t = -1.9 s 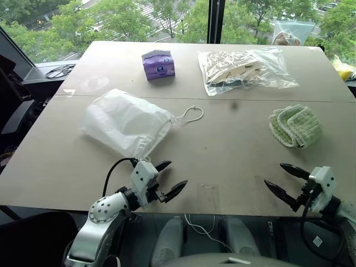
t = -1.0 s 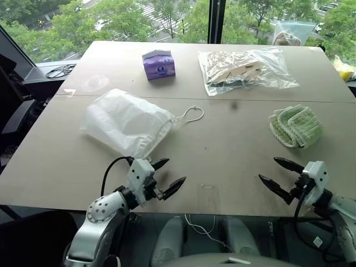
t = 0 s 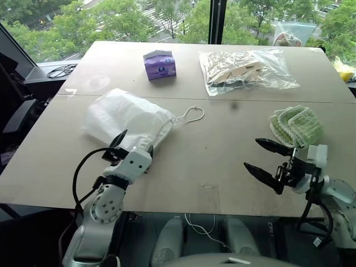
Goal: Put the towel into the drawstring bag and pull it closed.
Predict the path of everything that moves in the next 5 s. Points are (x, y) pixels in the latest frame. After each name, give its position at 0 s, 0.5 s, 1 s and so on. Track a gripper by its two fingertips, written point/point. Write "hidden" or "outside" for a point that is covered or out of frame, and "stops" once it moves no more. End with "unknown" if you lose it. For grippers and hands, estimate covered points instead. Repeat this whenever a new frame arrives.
white drawstring bag: (128, 122) (127, 121) (121, 117) (130, 111) (138, 106) (143, 105) (145, 106) (154, 101) (170, 98) (190, 99) (194, 106)
green towel: (296, 126) (296, 126) (296, 126) (296, 126) (296, 126) (293, 126) (286, 126) (264, 114) (212, 86) (202, 126) (200, 145)
left gripper: (127, 130)/(152, 145) (126, 128)/(151, 141) (112, 127)/(140, 140) (118, 117)/(136, 124) (124, 106)/(132, 109) (130, 102)/(133, 103) (132, 101)/(136, 102) (138, 93)/(142, 94) (159, 91)/(163, 93) (183, 95)/(186, 97) (195, 103)/(198, 105)
right gripper: (255, 139)/(244, 162) (256, 139)/(244, 162) (258, 137)/(246, 160) (277, 130)/(264, 147) (297, 123)/(282, 134) (298, 120)/(286, 127) (285, 121)/(280, 126) (266, 111)/(263, 115) (220, 83)/(218, 87) (207, 127)/(205, 130) (205, 142)/(203, 145)

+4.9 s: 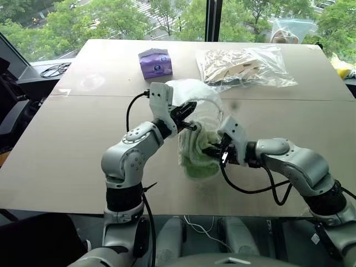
white drawstring bag: (195, 107) (191, 105) (188, 92) (181, 68) (185, 67) (198, 87) (200, 98) (192, 98) (193, 105) (193, 104) (212, 110)
green towel: (199, 150) (205, 126) (207, 121) (215, 119) (222, 106) (219, 118) (217, 128) (217, 125) (217, 120) (213, 111) (224, 126)
left gripper: (194, 102)/(197, 103) (199, 109)/(201, 111) (205, 113)/(207, 116) (212, 113)/(214, 116) (218, 109)/(220, 111) (217, 106)/(218, 109) (211, 114)/(212, 116) (211, 119)/(213, 122) (221, 124)/(222, 126) (229, 131)/(230, 133) (227, 125)/(228, 127)
right gripper: (204, 148)/(202, 151) (209, 116)/(207, 120) (211, 105)/(209, 108) (216, 100)/(213, 103) (222, 88)/(219, 91) (234, 106)/(231, 108) (222, 128)/(220, 130) (215, 126)/(213, 129) (217, 115)/(215, 118) (213, 101)/(210, 104) (227, 117)/(224, 120)

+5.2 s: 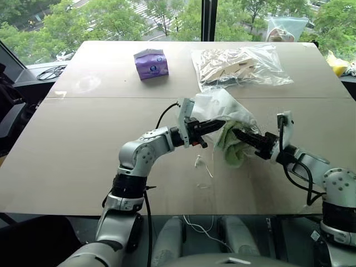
white drawstring bag: (222, 114) (220, 112) (219, 111) (220, 110) (220, 109) (222, 110) (220, 110) (219, 110) stops
green towel: (231, 135) (227, 131) (226, 125) (226, 118) (226, 111) (227, 111) (226, 111) (224, 111) stops
left gripper: (224, 120)/(226, 122) (221, 115)/(223, 117) (222, 120)/(224, 121) (221, 116)/(223, 118) (220, 113)/(222, 114) (219, 112)/(221, 113) (218, 112)/(220, 113) (217, 111)/(219, 113) (216, 112)/(217, 113) (210, 113)/(214, 115) (204, 123)/(212, 126)
right gripper: (235, 129)/(233, 131) (229, 148)/(220, 152) (225, 130)/(222, 133) (234, 133)/(226, 136) (242, 136)/(229, 140) (278, 130)/(256, 138) (266, 133)/(248, 141) (266, 131)/(252, 134) (269, 122)/(266, 123) (278, 114)/(275, 116) (277, 112)/(274, 114)

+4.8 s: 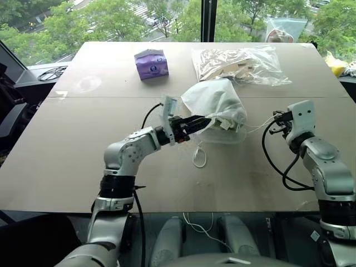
white drawstring bag: (216, 110) (217, 110) (218, 110) (218, 110) (225, 112) (231, 113) (234, 113) (233, 111) (231, 96) (231, 89) (219, 97)
green towel: (222, 111) (223, 111) (224, 111) (225, 111) (233, 117) (240, 117) (243, 117) (242, 114) (237, 98) (234, 90) (222, 98)
left gripper: (205, 116)/(212, 119) (202, 132)/(211, 137) (201, 142)/(209, 147) (193, 130)/(196, 132) (175, 98)/(178, 101) (202, 129)/(207, 137) (220, 141)/(224, 149) (218, 129)/(219, 132) (162, 71)/(165, 73) (124, 52)/(127, 52) (95, 67)/(104, 66)
right gripper: (277, 112)/(274, 114) (277, 112)/(274, 114) (277, 112)/(274, 114) (285, 109)/(282, 110) (310, 94)/(307, 96) (312, 90)/(309, 92) (312, 89)/(309, 91) (312, 90)/(309, 92) (322, 88)/(319, 89) (341, 86)/(338, 88) (353, 89)/(350, 91)

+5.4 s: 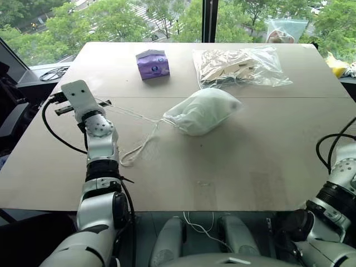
white drawstring bag: (203, 112) (223, 136) (232, 148) (232, 148) (232, 148) (228, 149) (228, 149) (227, 149) (228, 149) (227, 146) (226, 143)
green towel: (206, 111) (223, 135) (231, 148) (231, 148) (231, 148) (228, 149) (227, 149) (227, 149) (227, 149) (226, 146) (226, 143)
left gripper: (73, 91)/(92, 88) (164, 113)/(171, 115) (174, 122)/(180, 128) (149, 104)/(159, 115) (157, 77)/(166, 87) (172, 65)/(181, 74) (173, 68)/(182, 78) (172, 70)/(181, 80) (169, 71)/(178, 81) (160, 84)/(168, 95) (155, 104)/(161, 114)
right gripper: outside (322, 108)/(299, 98) (317, 108)/(293, 100) (307, 107)/(283, 103) (259, 102)/(237, 105) (180, 102)/(160, 111) (169, 103)/(153, 109) (164, 100)/(155, 103) (158, 92)/(154, 95) (182, 74)/(179, 76) (210, 72)/(207, 74)

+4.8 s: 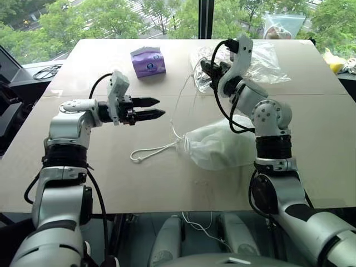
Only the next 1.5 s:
white drawstring bag: (228, 144) (224, 142) (226, 125) (228, 103)
green towel: (227, 144) (224, 142) (227, 125) (229, 103)
left gripper: (160, 101)/(166, 112) (148, 107)/(154, 117) (156, 138)/(161, 149) (171, 160)/(176, 172)
right gripper: (204, 60)/(201, 62) (220, 91)/(215, 92) (234, 124)/(224, 129) (238, 149)/(229, 157)

